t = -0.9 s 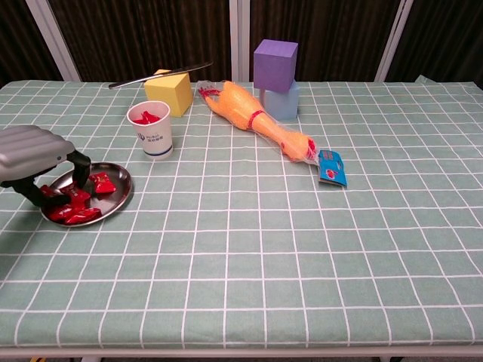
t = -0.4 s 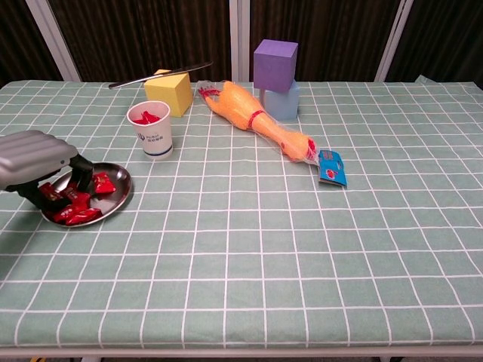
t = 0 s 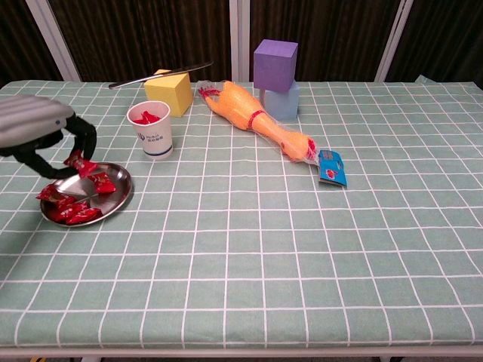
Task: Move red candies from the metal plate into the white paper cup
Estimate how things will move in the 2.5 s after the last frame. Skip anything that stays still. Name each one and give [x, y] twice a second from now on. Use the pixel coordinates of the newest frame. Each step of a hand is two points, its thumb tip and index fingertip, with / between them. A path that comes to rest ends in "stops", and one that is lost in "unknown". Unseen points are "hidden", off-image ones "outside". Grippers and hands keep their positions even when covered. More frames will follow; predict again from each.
red wrapped candy: [80, 164] [132, 97] [151, 106] [157, 112] stops
five-fingered robot hand: [75, 171]/[77, 154] [128, 103]/[127, 88] [146, 107]/[147, 96] [100, 94]/[112, 71] [34, 78]/[54, 42] outside

